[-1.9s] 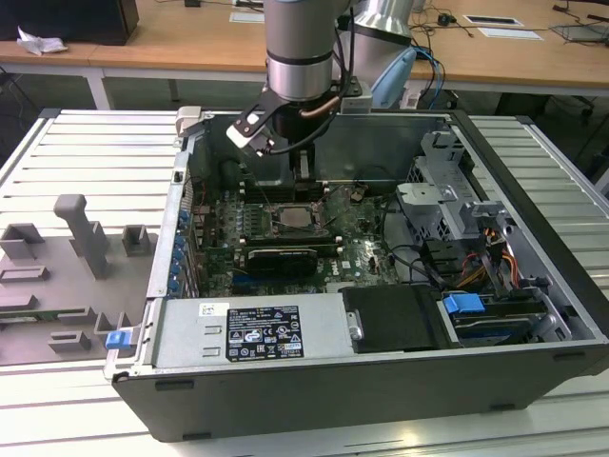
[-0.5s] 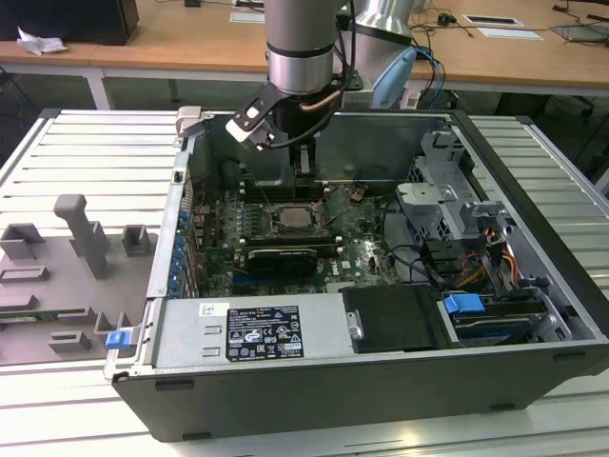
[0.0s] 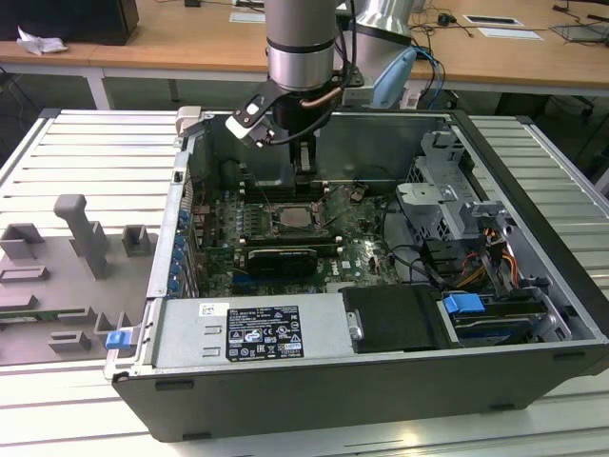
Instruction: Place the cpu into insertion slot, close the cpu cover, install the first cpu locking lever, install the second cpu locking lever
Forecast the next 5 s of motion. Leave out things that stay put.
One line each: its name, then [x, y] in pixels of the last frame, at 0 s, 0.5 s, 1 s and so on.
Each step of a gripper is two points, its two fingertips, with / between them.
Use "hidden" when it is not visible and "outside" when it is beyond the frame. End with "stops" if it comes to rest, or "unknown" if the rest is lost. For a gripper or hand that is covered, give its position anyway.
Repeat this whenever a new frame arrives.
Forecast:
gripper: [302, 196]/[302, 195] [304, 193]/[304, 192] [306, 186]/[306, 186] [311, 186]/[311, 186] [315, 186]/[315, 186] [318, 186]/[318, 185] [320, 186]/[320, 185] [323, 185]/[323, 185] [326, 185]/[326, 185] [329, 185]/[329, 185] [331, 185]/[331, 185]

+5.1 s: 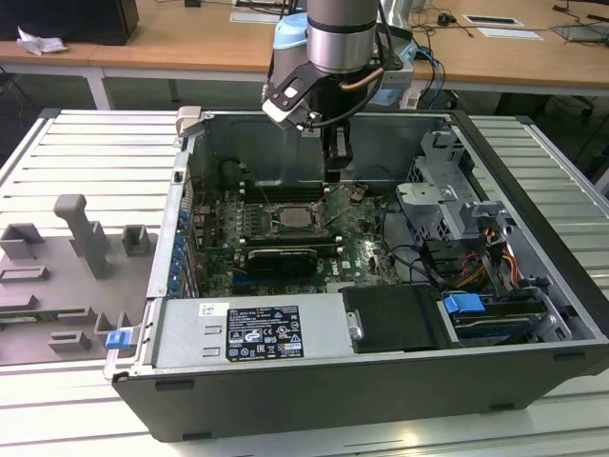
gripper: [332, 185]/[332, 185] [335, 185]/[334, 185] [336, 185]/[336, 185] [338, 185]/[338, 185] [342, 186]/[342, 186] [344, 188]/[344, 187] [345, 188]/[345, 188] [349, 188]/[349, 188] [354, 189]/[354, 189] [361, 194]/[360, 194] [359, 200]/[359, 199]

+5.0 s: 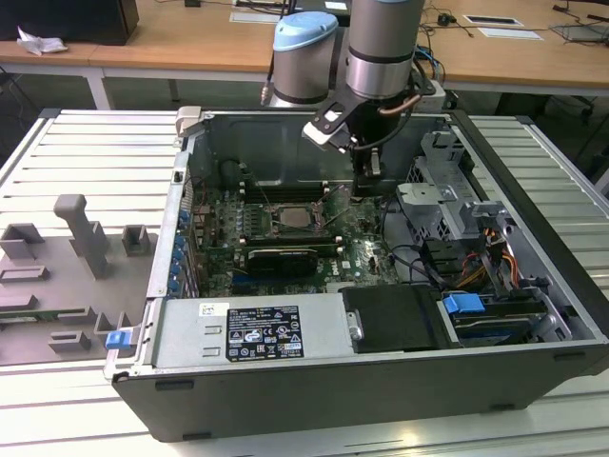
gripper: [359, 200]/[359, 199] [355, 201]/[355, 201] [353, 201]/[353, 201] [352, 201]/[352, 201] [350, 201]/[350, 201] [349, 201]/[349, 201] [347, 201]/[347, 201] stops

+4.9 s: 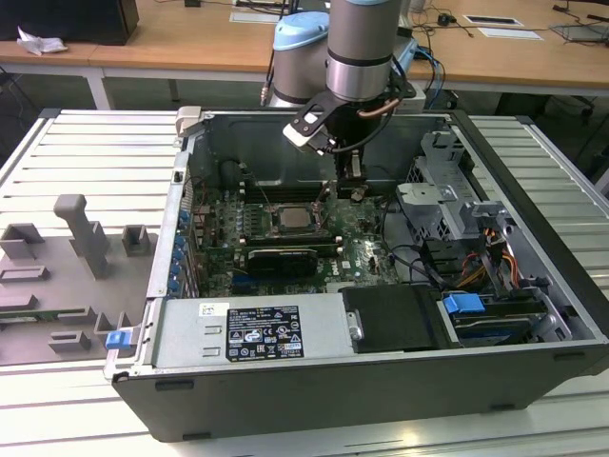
metal cpu locking lever: [321, 192] [320, 192] [319, 191] [318, 191] [315, 192] [312, 192] [309, 193] [305, 196] [301, 200] stops
gripper: [343, 201]/[343, 201] [342, 201]/[342, 201] [340, 201]/[340, 201] [336, 201]/[336, 201] [332, 201]/[332, 201] [329, 202]/[329, 201] [320, 202]/[320, 201] [313, 205]/[313, 204] [305, 209]/[305, 209] [302, 209]/[302, 209] [300, 210]/[300, 209]

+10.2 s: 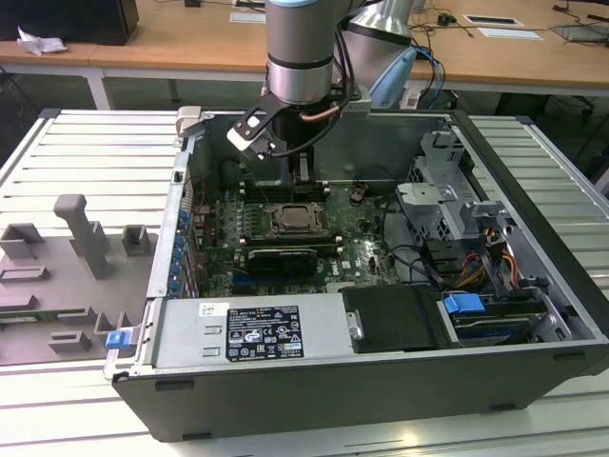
gripper: [299, 205]/[299, 204] [300, 204]/[299, 204] [300, 204]/[300, 203] [300, 202]/[300, 202] [300, 200]/[300, 200] [300, 199]/[300, 199] [300, 199]/[300, 198] [300, 197]/[300, 197] [301, 193]/[301, 193] [301, 189]/[301, 188] [301, 188]/[301, 188]

